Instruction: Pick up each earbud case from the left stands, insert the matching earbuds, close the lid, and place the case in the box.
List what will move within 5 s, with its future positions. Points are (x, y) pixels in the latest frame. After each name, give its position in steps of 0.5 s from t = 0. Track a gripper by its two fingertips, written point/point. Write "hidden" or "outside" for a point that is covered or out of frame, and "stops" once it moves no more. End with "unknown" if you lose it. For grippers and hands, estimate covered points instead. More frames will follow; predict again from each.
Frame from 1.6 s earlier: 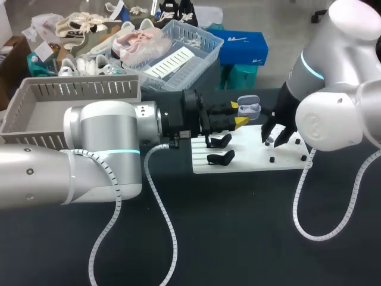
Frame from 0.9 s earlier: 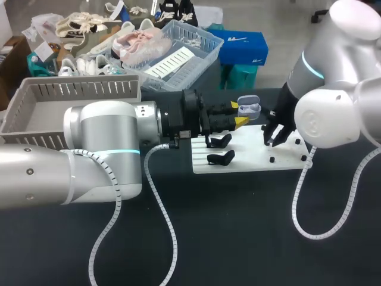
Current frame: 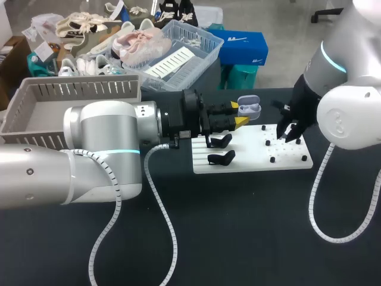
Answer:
small lavender earbud: (283, 137) (283, 139) (283, 140) (262, 125) (253, 112) (251, 107) (250, 106) (247, 107) (246, 108) stops
robot's right gripper: (281, 138)/(286, 140) (288, 140)/(294, 141) (280, 141)/(286, 142) (261, 125)/(267, 124) (249, 109)/(255, 108) (251, 104)/(256, 102) (252, 105)/(257, 102) (248, 106)/(253, 104) (246, 106)/(251, 104) stops

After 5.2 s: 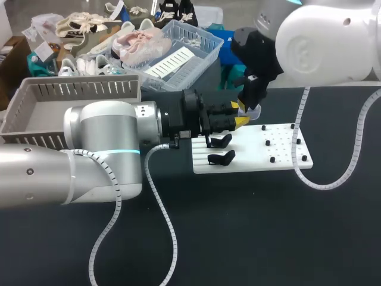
lavender earbud case: (249, 108) (249, 108) (249, 108) (249, 108) (249, 108) (249, 108) (249, 108) (249, 109) (249, 110) (243, 109) (227, 103)
robot's left gripper: (246, 110)/(248, 119) (246, 110)/(248, 118) (246, 110)/(248, 119) (245, 110)/(248, 118) (245, 110)/(248, 118) (245, 110)/(248, 118) (245, 110)/(248, 118) (246, 110)/(248, 119) (245, 110)/(248, 119) (245, 110)/(248, 119) (237, 107)/(239, 115)
robot's right gripper: (246, 109)/(250, 107) (246, 109)/(251, 107) (244, 109)/(251, 107) (244, 99)/(252, 96) (247, 88)/(256, 85) (252, 84)/(262, 81) (248, 89)/(257, 86) (248, 92)/(257, 90) (249, 96)/(259, 94) (254, 94)/(265, 92) (270, 98)/(281, 97)

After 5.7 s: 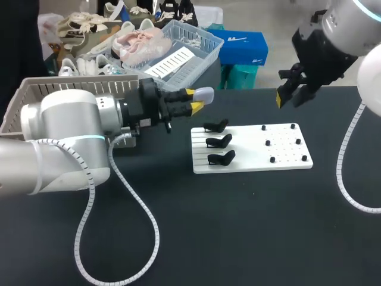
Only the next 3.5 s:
lavender earbud case: (204, 96) (177, 92) (148, 95) (122, 96) (107, 96) (106, 95) (113, 99) (120, 116)
robot's left gripper: (200, 96)/(203, 104) (174, 90)/(178, 98) (144, 96)/(148, 104) (116, 97)/(120, 104) (101, 97)/(106, 103) (100, 95)/(106, 101) (108, 101)/(113, 106) (109, 98)/(120, 109)
robot's right gripper: (282, 104)/(295, 104) (280, 105)/(292, 104) (276, 106)/(288, 106) (269, 101)/(283, 101) (264, 96)/(278, 96) stops

